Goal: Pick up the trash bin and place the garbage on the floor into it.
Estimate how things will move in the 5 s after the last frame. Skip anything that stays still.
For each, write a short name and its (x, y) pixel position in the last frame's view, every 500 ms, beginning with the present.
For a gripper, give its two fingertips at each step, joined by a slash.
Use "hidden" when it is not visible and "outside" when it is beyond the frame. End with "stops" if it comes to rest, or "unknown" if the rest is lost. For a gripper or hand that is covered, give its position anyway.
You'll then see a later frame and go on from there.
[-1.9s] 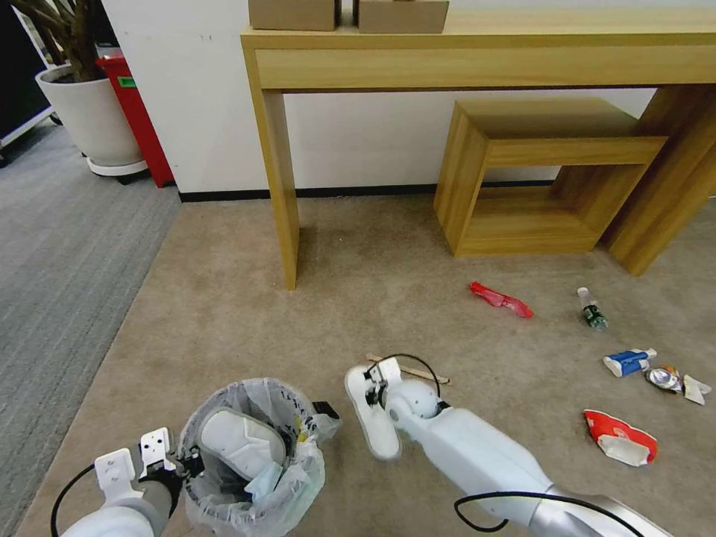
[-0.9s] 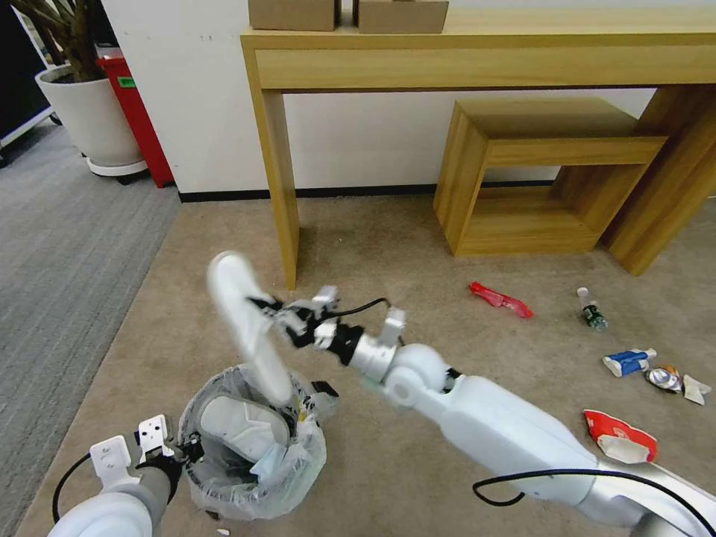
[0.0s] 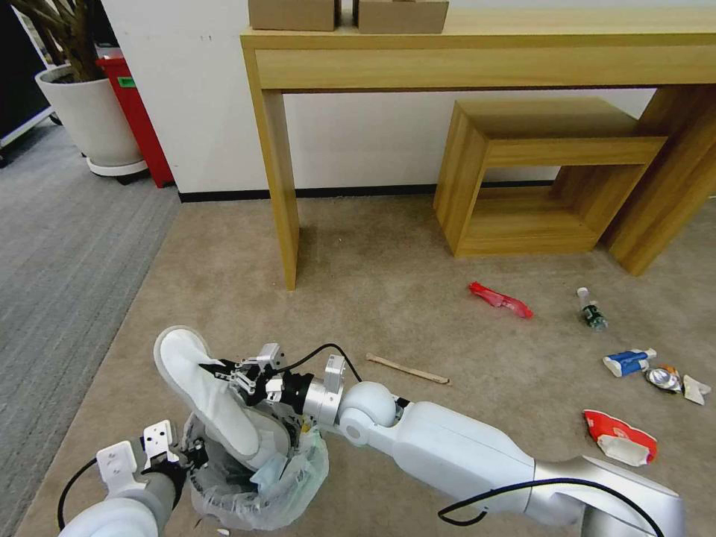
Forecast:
trash bin with plastic liner: (256, 453) (255, 452) (254, 457) (253, 458) (252, 449) (252, 441) (252, 428) (252, 412) (252, 402) (253, 416) (258, 424)
white slipper: (206, 392) (212, 396) (209, 393) (215, 402) (224, 406) (234, 410) (238, 402) (238, 387) (238, 377) (240, 391) (246, 397)
robot's left gripper: (202, 441)/(202, 441) (200, 439)/(200, 439) (200, 443)/(200, 443) (199, 446)/(199, 446) (196, 445)/(196, 445) (194, 435)/(194, 434) (197, 412)/(198, 411) (199, 403)/(199, 403) (194, 394)/(194, 393) (190, 406)/(190, 406) (199, 411)/(200, 411)
robot's right gripper: (204, 362)/(204, 362) (208, 370)/(208, 370) (220, 349)/(207, 369) (236, 329)/(205, 368) (245, 310)/(213, 347) (282, 230)/(245, 255) (415, 229)/(375, 241) (499, 273)/(455, 277) (555, 310)/(506, 305) (587, 315)/(530, 306) (622, 317)/(559, 304)

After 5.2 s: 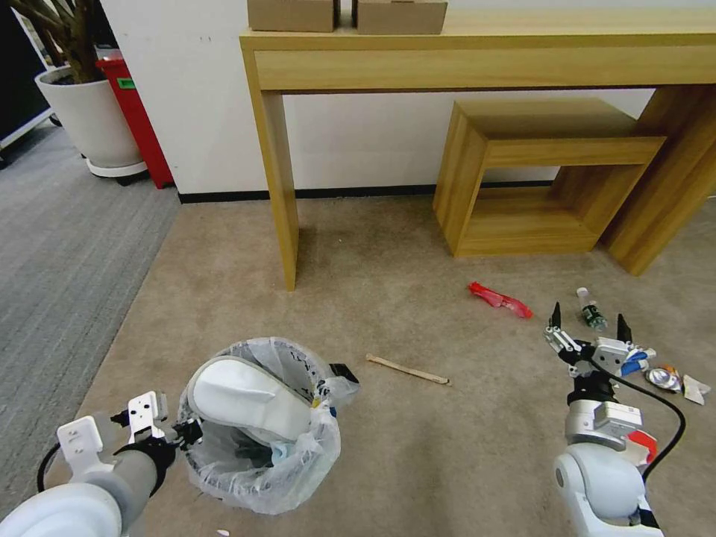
wooden stick: (408, 369) (408, 378) (410, 395) (412, 408) stops
robot's right gripper: (623, 317)/(560, 305) (604, 316)/(544, 306) (596, 312)/(536, 304) (596, 305)/(537, 305) (599, 304)/(538, 304) (651, 299)/(581, 297) (681, 315)/(606, 308) (553, 287)/(509, 315) (478, 302)/(455, 340) (433, 308)/(422, 346) (417, 331)/(412, 370)

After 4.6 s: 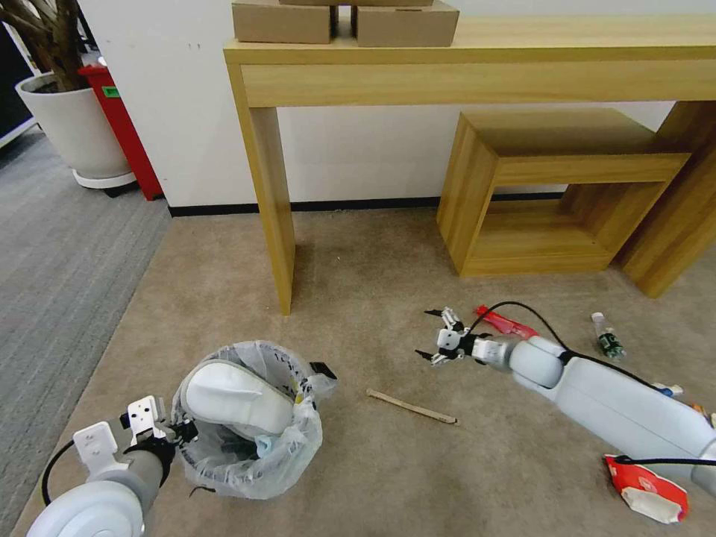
trash bin with plastic liner: (249, 420) (250, 428) (252, 436) (253, 440) (254, 441) (256, 449) (258, 452) (261, 453) (262, 455) (264, 458) (267, 460)
white slipper: (237, 397) (237, 405) (239, 414) (242, 417) (243, 418) (245, 425) (247, 428) (249, 430) (251, 432) (253, 434) (256, 437)
robot's left gripper: (193, 413)/(193, 413) (194, 420)/(194, 420) (194, 426)/(194, 426) (197, 431)/(198, 431) (198, 431)/(198, 431) (200, 437)/(200, 437) (203, 440)/(203, 440) (204, 442)/(204, 442) (206, 444)/(207, 444) stops
robot's right gripper: (426, 310)/(417, 349) (415, 336)/(409, 375) (424, 363)/(416, 398) (425, 380)/(415, 414) (427, 387)/(415, 420) (430, 388)/(417, 419) (423, 392)/(411, 424) (419, 393)/(407, 425) (413, 398)/(401, 430) (403, 404)/(396, 423) (399, 401)/(398, 404)

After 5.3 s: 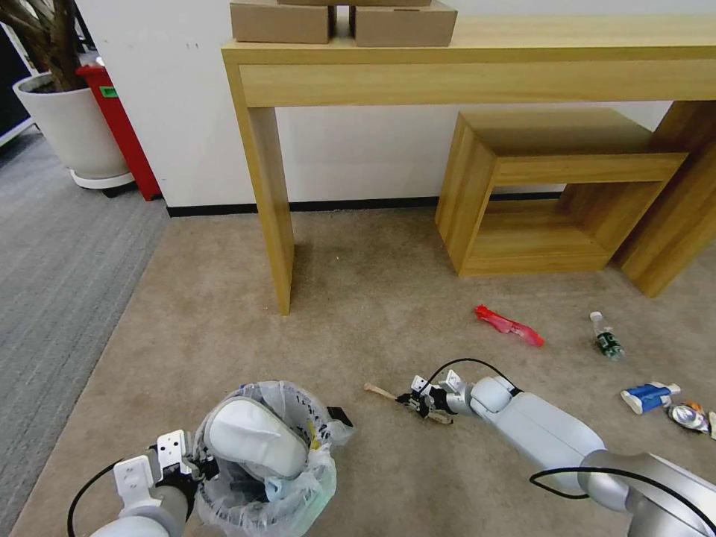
trash bin with plastic liner: (267, 460) (265, 458) (268, 454) (270, 449) (271, 450) (272, 455) (266, 445) (266, 444) (264, 446) (262, 447) (261, 435)
white slipper: (256, 437) (254, 434) (257, 429) (259, 425) (260, 426) (261, 431) (254, 421) (254, 420) (252, 421) (249, 422) (249, 408)
wooden stick: (408, 403) (414, 388) (382, 316) (315, 306) (250, 346) (202, 393) (213, 402) (215, 421) (232, 437) (248, 453) (253, 449)
robot's left gripper: (211, 448)/(211, 448) (210, 444)/(210, 444) (211, 439)/(211, 439) (216, 437)/(216, 437) (215, 435)/(215, 435) (216, 441)/(216, 441) (210, 433)/(210, 433) (209, 433)/(209, 433) (207, 435)/(207, 435) (205, 435)/(206, 435) (196, 402)/(196, 402)
robot's right gripper: (396, 399)/(396, 399) (402, 378)/(402, 378) (384, 293)/(384, 293) (305, 290)/(305, 290) (231, 345)/(230, 345) (196, 385)/(196, 385) (206, 394)/(205, 394) (209, 416)/(208, 416) (208, 405)/(204, 429) (234, 335)/(218, 380) (414, 232)/(376, 247)

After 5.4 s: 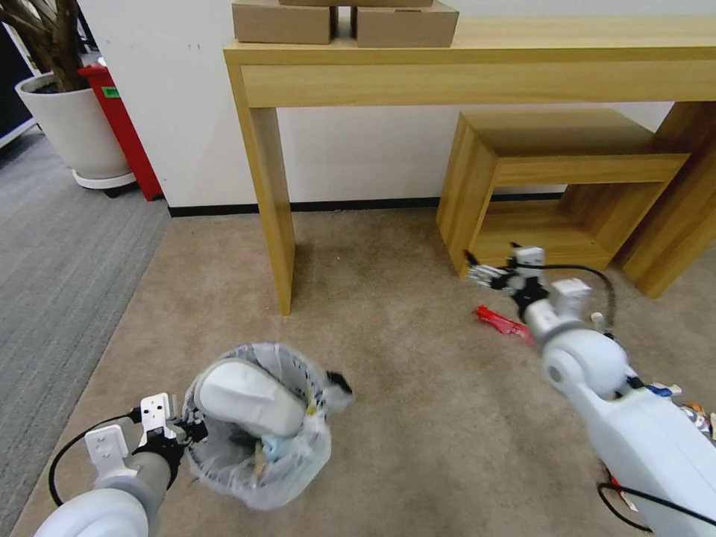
trash bin with plastic liner: (260, 425) (264, 425) (269, 425) (270, 424) (274, 427) (277, 429) (279, 430) (281, 432) (283, 434) (286, 436) (290, 442)
white slipper: (249, 397) (254, 397) (258, 396) (259, 396) (262, 400) (266, 401) (267, 403) (269, 405) (271, 407) (273, 409) (277, 414)
wooden stick: (257, 446) (263, 446) (268, 446) (272, 445) (274, 448) (278, 451) (280, 453) (282, 454) (283, 456) (286, 459) (288, 464)
robot's left gripper: (205, 406)/(205, 406) (209, 406)/(209, 406) (216, 407)/(216, 407) (214, 411)/(215, 411) (217, 411)/(217, 411) (221, 414)/(221, 414) (226, 418)/(226, 418) (225, 419)/(225, 418) (229, 420)/(229, 420) (229, 423)/(229, 423) (232, 427)/(233, 427)
robot's right gripper: (523, 245)/(475, 251) (631, 277)/(566, 286) (654, 317)/(583, 319) (669, 342)/(594, 339) (656, 358)/(584, 357) (659, 365)/(586, 363) (670, 367)/(594, 364) (677, 366)/(601, 361) (673, 366)/(598, 361) (685, 368)/(605, 358) (661, 373)/(587, 364)

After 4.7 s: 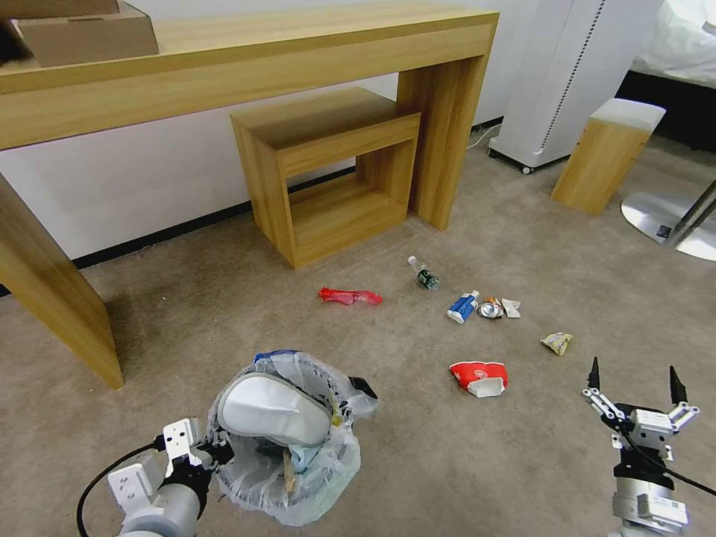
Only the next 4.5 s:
trash bin with plastic liner: (286, 437) (292, 445) (295, 446) (296, 447) (300, 449) (305, 454) (308, 459) (308, 461) (307, 457) (308, 449)
white slipper: (274, 409) (280, 417) (282, 418) (284, 418) (287, 421) (291, 427) (294, 432) (295, 434) (295, 431) (296, 425)
wooden stick: (286, 460) (290, 468) (292, 468) (293, 469) (297, 473) (300, 479) (304, 484) (303, 486) (303, 483) (307, 478)
robot's left gripper: (229, 423)/(229, 423) (235, 429)/(235, 429) (237, 431)/(238, 431) (239, 430)/(239, 430) (241, 434)/(241, 434) (246, 439)/(246, 439) (248, 443)/(248, 443) (250, 447)/(250, 447) (254, 444)/(255, 444) (249, 436)/(249, 436)
robot's right gripper: (676, 372)/(598, 361) (657, 372)/(583, 363) (653, 368)/(580, 360) (651, 370)/(579, 362) (640, 366)/(570, 360) (635, 368)/(566, 362) (632, 369)/(563, 362) (638, 365)/(568, 358) (631, 363)/(562, 356) (626, 367)/(557, 360)

